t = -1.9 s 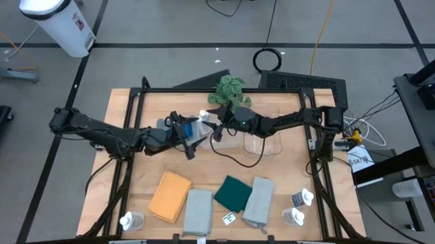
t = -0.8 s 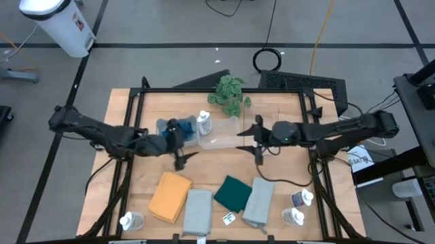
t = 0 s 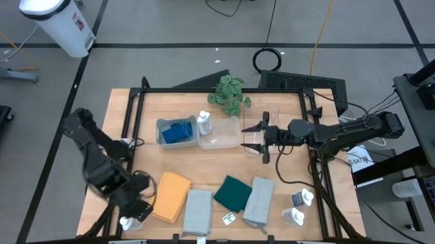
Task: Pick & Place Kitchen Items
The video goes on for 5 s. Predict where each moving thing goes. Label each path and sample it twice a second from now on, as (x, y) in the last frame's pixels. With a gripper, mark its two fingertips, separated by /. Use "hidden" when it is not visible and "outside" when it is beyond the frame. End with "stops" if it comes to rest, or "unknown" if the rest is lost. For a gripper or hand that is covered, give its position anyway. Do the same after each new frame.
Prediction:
white bottle with pale label: (133, 221) hidden hidden hidden (151, 191) (178, 160) hidden (188, 152) stops
robot's left gripper: (127, 206)/(138, 214) (116, 218)/(130, 223) (118, 220)/(129, 223) (119, 212)/(125, 214) (138, 188)/(143, 191) (167, 153)/(171, 157) (174, 148)/(178, 152) (182, 146)/(186, 154) (176, 129)/(186, 146) (165, 142)/(175, 156) (176, 149)/(183, 162)
robot's right gripper: (241, 142)/(242, 131) (241, 141)/(242, 130) (241, 141)/(242, 130) (241, 141)/(242, 130) (241, 141)/(242, 130) (241, 141)/(242, 130) (241, 141)/(242, 130) (241, 143)/(242, 132) (244, 152)/(243, 141) (245, 156)/(244, 145) (245, 156)/(244, 145)

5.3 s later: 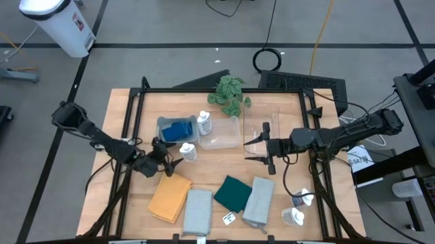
white bottle with pale label: (188, 152) (188, 152) (190, 155) (192, 159) stops
robot's left gripper: (177, 145)/(184, 159) (186, 147)/(192, 161) (194, 153)/(196, 165) (198, 160)/(199, 166) (198, 158)/(199, 167) (198, 158)/(199, 167) (198, 158)/(199, 167) (198, 156)/(200, 165) (198, 155)/(200, 164) (198, 152)/(201, 162) (200, 158)/(201, 166)
robot's right gripper: (245, 156)/(244, 145) (245, 156)/(244, 145) (245, 156)/(244, 145) (239, 158)/(238, 147) (211, 156)/(211, 144) (192, 161)/(192, 146) (191, 157)/(191, 149) (191, 159)/(191, 153) (190, 157)/(190, 154) (191, 162)/(190, 150) (191, 158)/(190, 153)

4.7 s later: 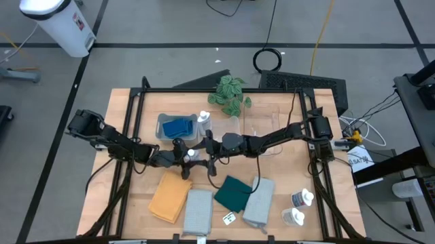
white bottle with pale label: (194, 157) (194, 159) (194, 159) (194, 160) (198, 160) (207, 154) (215, 136) (217, 123) (217, 121) (218, 121) (220, 118)
robot's left gripper: (199, 153)/(201, 162) (200, 159)/(201, 166) (200, 158)/(201, 167) (200, 156)/(202, 166) (198, 158)/(198, 171) stops
robot's right gripper: (191, 161)/(190, 150) (191, 157)/(190, 154) (194, 158)/(194, 154) (195, 157)/(194, 154) (198, 160)/(198, 156) (207, 155)/(207, 151) (219, 132)/(219, 128) (217, 118)/(218, 114) (216, 115)/(217, 112) (214, 118)/(216, 113) (215, 118)/(218, 109)

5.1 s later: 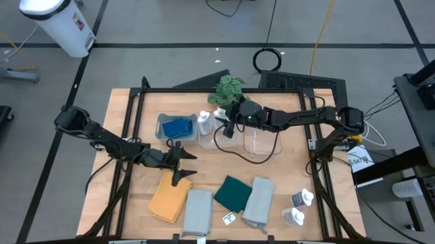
white bottle with blue label: (302, 198) (302, 198) (302, 198) (302, 198) (302, 198) (302, 198) (302, 198) (302, 198) (302, 193) (288, 180) (280, 176)
robot's left gripper: (197, 159)/(197, 172) (197, 159)/(197, 172) (197, 159)/(197, 172) (197, 154)/(198, 167) (197, 151)/(199, 163) stops
robot's right gripper: (216, 115)/(219, 107) (225, 116)/(228, 107) (250, 152)/(249, 141) (280, 199)/(273, 188) (300, 194)/(301, 182) (308, 195)/(312, 186) (307, 197)/(312, 188) (309, 196)/(312, 190) (309, 186)/(311, 183) (297, 174)/(298, 173) (288, 168)/(291, 161)

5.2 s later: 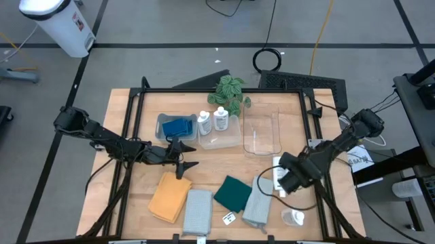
white bottle with blue label: (280, 176) (277, 176) (274, 176) (271, 177) (272, 176) (272, 173) (270, 174) (263, 173) (248, 166) (236, 162) (231, 159)
robot's left gripper: (197, 150)/(199, 163) (197, 150)/(199, 163) (197, 150)/(199, 163) (197, 150)/(199, 163) (197, 152)/(199, 164) (197, 154)/(198, 167) (197, 154)/(198, 166) (197, 154)/(198, 166) (204, 143)/(205, 158) (221, 148)/(221, 164) (226, 148)/(226, 164)
robot's right gripper: (295, 170)/(301, 160) (295, 180)/(299, 171) (279, 188)/(281, 180) (271, 191)/(269, 183) (276, 188)/(270, 174) (278, 174)/(271, 162) (277, 174)/(273, 166) (276, 173)/(276, 170) (247, 169)/(247, 165) (231, 165)/(231, 161) (227, 162)/(228, 158)

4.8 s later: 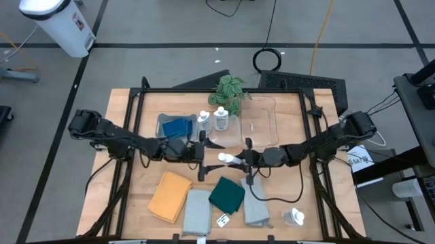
white bottle with blue label: (231, 159) (230, 158) (224, 147) (216, 134) (204, 120) (198, 116) (198, 117) (199, 118) (200, 120) stops
robot's left gripper: (225, 149)/(225, 165) (226, 151)/(226, 160) (225, 151)/(225, 157) (208, 127)/(210, 132) (196, 107)/(199, 112) (190, 98)/(193, 103) (196, 104)/(199, 109) (197, 105)/(199, 110) (197, 105)/(199, 110) (199, 109)/(202, 113) (202, 110)/(205, 115)
robot's right gripper: (228, 163)/(228, 160) (227, 162)/(228, 158) (229, 164)/(230, 155) (240, 163)/(240, 148) stops

